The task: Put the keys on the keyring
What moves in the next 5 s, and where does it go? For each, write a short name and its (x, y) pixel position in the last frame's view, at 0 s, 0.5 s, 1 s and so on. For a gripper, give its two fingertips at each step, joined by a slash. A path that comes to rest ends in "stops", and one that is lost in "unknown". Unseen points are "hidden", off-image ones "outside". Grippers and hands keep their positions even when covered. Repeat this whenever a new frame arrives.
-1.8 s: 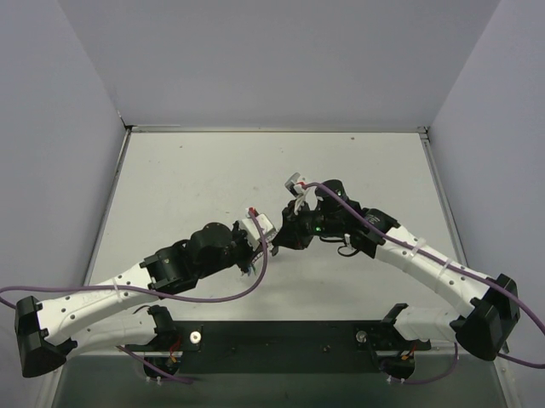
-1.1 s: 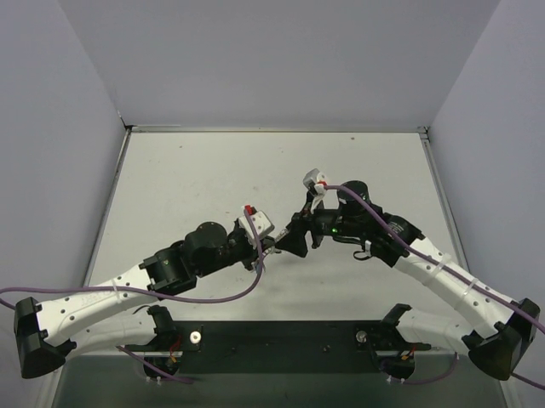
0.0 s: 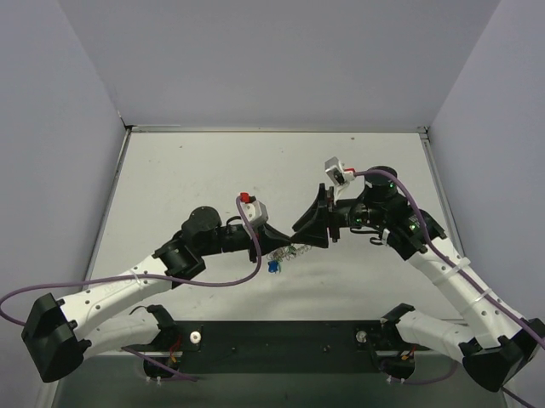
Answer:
metal keyring disc with tagged keys: (291, 249) (291, 248) (293, 247) (294, 247) (292, 246) (295, 247) (301, 247) (291, 236) (287, 233) stops
robot's left gripper: (291, 239)/(291, 239) (291, 237)/(291, 237) (291, 237)/(291, 237) (291, 237)/(291, 237) (287, 235)/(287, 235) (286, 235)/(288, 240) (290, 241)/(290, 241) (288, 226)/(288, 226) stops
robot's right gripper: (291, 238)/(293, 227) (289, 236)/(291, 231) (289, 238)/(291, 234) (289, 237)/(290, 234) (286, 236)/(287, 233) (286, 240)/(287, 237) (287, 241)/(289, 238) (285, 232)/(297, 213) (292, 218)/(298, 209) (287, 225)/(290, 220) (288, 227)/(292, 222)

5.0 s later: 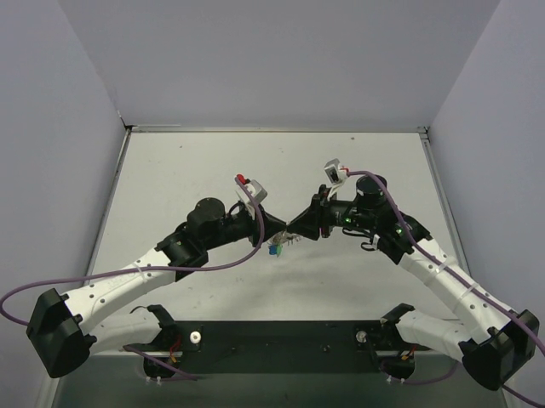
metal keyring disc with tagged keys: (286, 234) (283, 237) (286, 239) (292, 241) (292, 242) (292, 248) (292, 256) (290, 259) (291, 259) (293, 258) (299, 248)
robot's left gripper: (285, 224)/(285, 224) (286, 225)/(286, 225) (287, 227)/(287, 227) (288, 228)/(288, 228) (289, 224)/(292, 229) (288, 221)/(291, 231) (287, 241)/(287, 251) (291, 241)/(291, 251) (293, 244)/(293, 247) (294, 245)/(294, 245) (301, 231)/(301, 231)
robot's right gripper: (288, 227)/(292, 222) (287, 229)/(294, 221) (287, 230)/(293, 223) (290, 227)/(292, 225) (291, 228)/(292, 226) (292, 235)/(293, 232) (293, 244)/(294, 241) (291, 248)/(292, 246) (293, 249)/(294, 246) (295, 248)/(295, 245) (296, 240)/(304, 227)

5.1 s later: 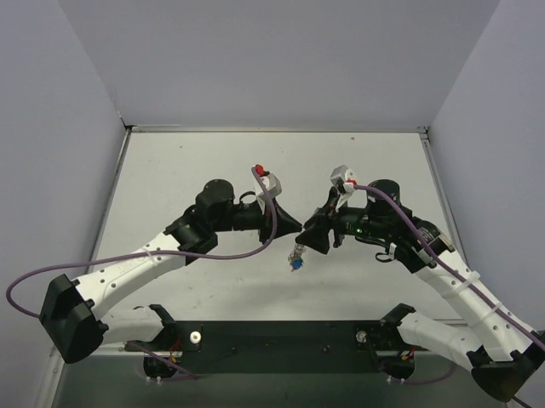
metal keyring disc with tagged keys: (300, 246) (302, 238) (300, 224) (301, 232) (297, 237) (292, 241) (290, 249) stops
robot's left gripper: (302, 227)/(302, 227) (299, 224)/(299, 224) (298, 215)/(298, 215) (300, 214)/(300, 214) (299, 215)/(299, 216) (288, 202)/(289, 216) (285, 228)/(284, 237) (285, 224)/(284, 238) (290, 225)/(289, 238) (296, 229)/(297, 239) (294, 229)/(295, 236)
robot's right gripper: (296, 237)/(305, 223) (311, 214)/(325, 201) (302, 221)/(309, 209) (299, 220)/(302, 215) (300, 221)/(301, 219) (296, 229)/(296, 226) (293, 237)/(294, 234) stops

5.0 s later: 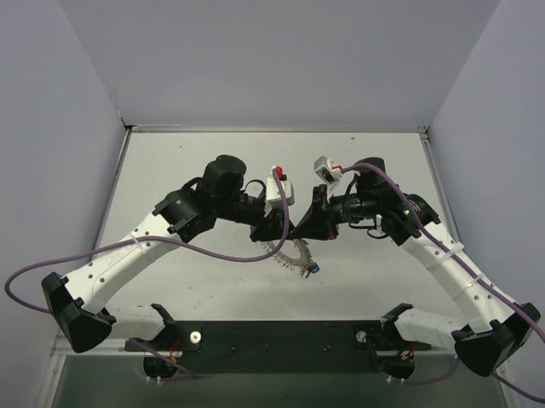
metal keyring disc with tagged keys: (287, 250) (293, 248) (304, 241) (309, 240) (305, 248) (306, 239) (301, 238) (293, 240) (293, 243) (288, 249) (287, 248)
robot's left gripper: (294, 230)/(294, 236) (293, 226)/(293, 237) (292, 231)/(292, 236) (295, 234)/(295, 234) (298, 237)/(298, 237) (295, 225)/(295, 225) (295, 220)/(295, 220) (294, 218)/(294, 218) (290, 228)/(290, 228) (289, 233)/(289, 233) (289, 232)/(289, 232)
robot's right gripper: (292, 235)/(293, 232) (293, 234)/(293, 232) (293, 234)/(293, 231) (294, 234)/(295, 231) (296, 236)/(304, 212) (301, 237)/(306, 224) (302, 234)/(305, 226) (307, 236)/(317, 215) (306, 230)/(309, 216) (304, 240)/(303, 227) (297, 241)/(296, 233)

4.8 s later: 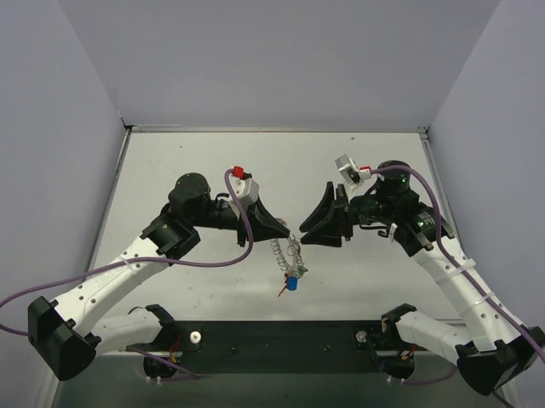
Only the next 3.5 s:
metal keyring disc with tagged keys: (288, 249) (286, 247) (287, 242) (286, 252) (294, 274) (300, 289) stops
robot's left gripper: (289, 232)/(289, 232) (289, 231)/(289, 231) (290, 229)/(290, 229) (292, 226)/(292, 226) (293, 224)/(293, 224) (294, 211)/(295, 225) (254, 201)/(271, 206) (215, 214)/(239, 212)
robot's right gripper: (301, 240)/(299, 229) (296, 239)/(295, 236) (295, 239)/(295, 236) (294, 240)/(293, 236) (290, 236)/(291, 230) (289, 236)/(295, 221) (301, 224)/(325, 217) (321, 215)/(349, 218)

